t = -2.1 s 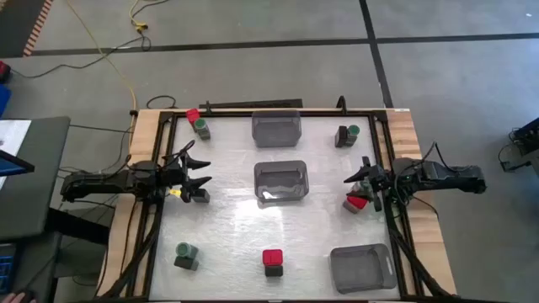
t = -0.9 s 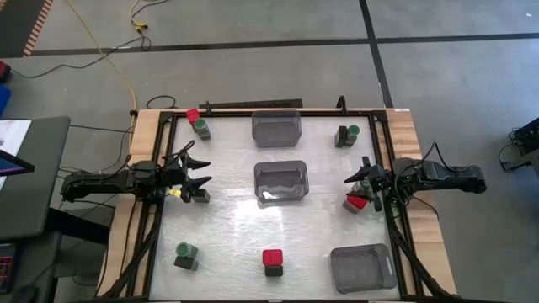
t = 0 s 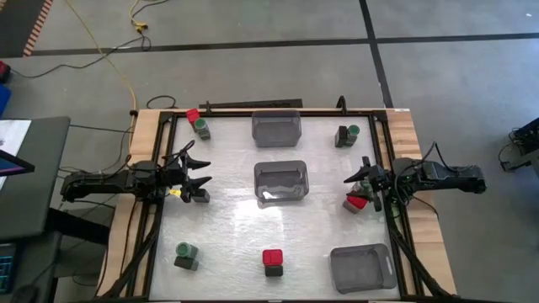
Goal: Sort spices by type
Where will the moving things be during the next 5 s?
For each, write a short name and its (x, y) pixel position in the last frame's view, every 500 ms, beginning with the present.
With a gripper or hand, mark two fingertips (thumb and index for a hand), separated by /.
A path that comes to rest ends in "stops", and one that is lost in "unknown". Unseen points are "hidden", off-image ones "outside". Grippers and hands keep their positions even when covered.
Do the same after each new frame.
robot's left gripper: (212, 167)/(213, 179) (212, 166)/(213, 179) (208, 157)/(212, 170) (209, 157)/(212, 169) (203, 149)/(206, 159) (196, 142)/(202, 154) (200, 166)/(203, 180) (200, 177)/(199, 191) (198, 185)/(197, 199) stops

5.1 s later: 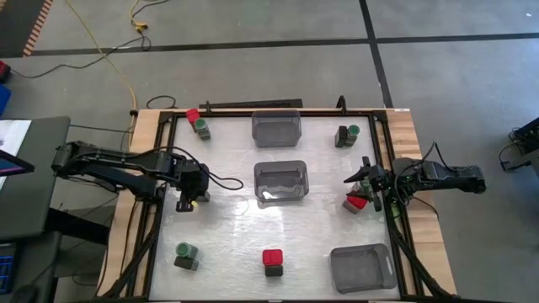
black-lidded spice container: (200, 195) (210, 187) (242, 164) (275, 167) (275, 174) stops
robot's left gripper: (198, 188)/(198, 196) (206, 182)/(206, 189) (239, 152)/(240, 160) (272, 167)/(272, 175) (274, 168)/(274, 175) (272, 168)/(272, 175) stops

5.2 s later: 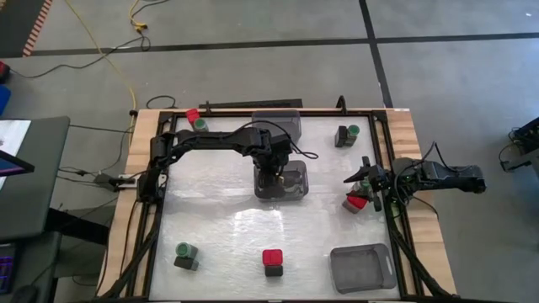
robot's left gripper: (270, 166)/(271, 173) (270, 166)/(271, 173) (270, 166)/(271, 174) (270, 166)/(271, 173) (270, 165)/(271, 175) (270, 163)/(271, 175) (266, 151)/(268, 163) (263, 152)/(267, 163) (269, 153)/(273, 164) (274, 151)/(279, 162) (275, 151)/(279, 166)

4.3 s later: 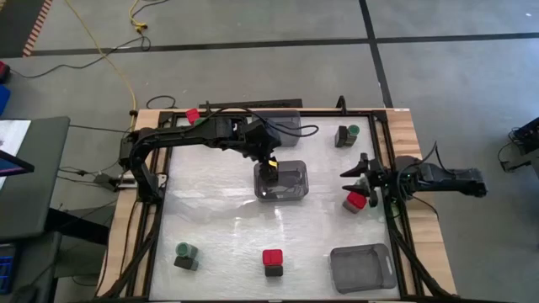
robot's left gripper: (273, 152)/(277, 163) (275, 152)/(279, 164) (272, 152)/(277, 167) (248, 162)/(253, 176) (229, 159)/(234, 173) (226, 152)/(230, 167) (225, 151)/(229, 166) (216, 148)/(222, 162) (207, 144)/(213, 158) stops
robot's right gripper: (342, 188)/(340, 176) (342, 187)/(340, 175) (342, 182)/(340, 170) (346, 164)/(346, 151) (344, 156)/(346, 138) (326, 142)/(335, 129) (331, 128)/(342, 115) (335, 131)/(342, 114) (344, 137)/(347, 121) (351, 137)/(354, 122) (352, 141)/(353, 128)

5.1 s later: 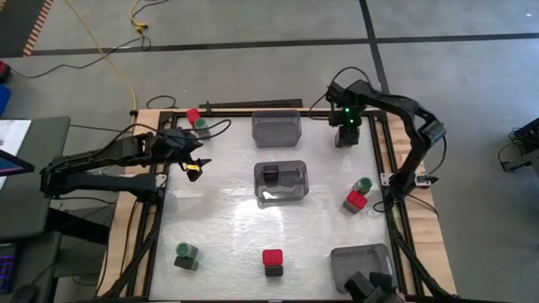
green-lidded spice jar: (351, 135) (352, 126) (347, 114) (315, 103) (285, 112) (282, 119) stops
hand on the right: (392, 300)/(398, 291) outside outside outside (316, 299)/(321, 283) (308, 292)/(312, 275) (305, 290)/(310, 275) (304, 290)/(309, 278) (307, 288)/(312, 275) (306, 287)/(310, 274) (304, 288)/(306, 278)
robot's left gripper: (204, 145)/(211, 159) (204, 145)/(211, 158) (203, 144)/(210, 158) (208, 144)/(214, 158) (216, 155)/(221, 169) stops
robot's right gripper: (351, 141)/(353, 129) (354, 141)/(355, 132) (361, 130)/(363, 120) (313, 104)/(314, 92) (290, 117)/(290, 107) (288, 125)/(288, 116) (285, 126)/(285, 116) (283, 125)/(284, 115) stops

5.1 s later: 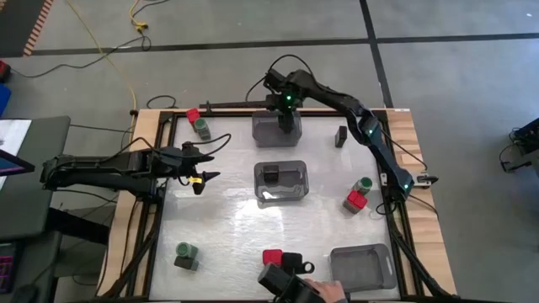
hand on the right: (304, 289)/(306, 279) (315, 287)/(317, 267) (339, 295)/(344, 286) (332, 297)/(336, 287) (328, 296)/(332, 286) (327, 292)/(331, 282) (328, 290)/(331, 280) (334, 294)/(339, 284) outside outside outside
robot's right gripper: (282, 121)/(283, 110) (283, 110)/(286, 99) (296, 121)/(299, 112) (294, 123)/(294, 122) (290, 120)/(290, 120) (291, 116)/(292, 116) (289, 113)/(289, 113) (298, 115)/(298, 114) (312, 114)/(312, 114) (326, 142)/(326, 141) (331, 164)/(332, 163)

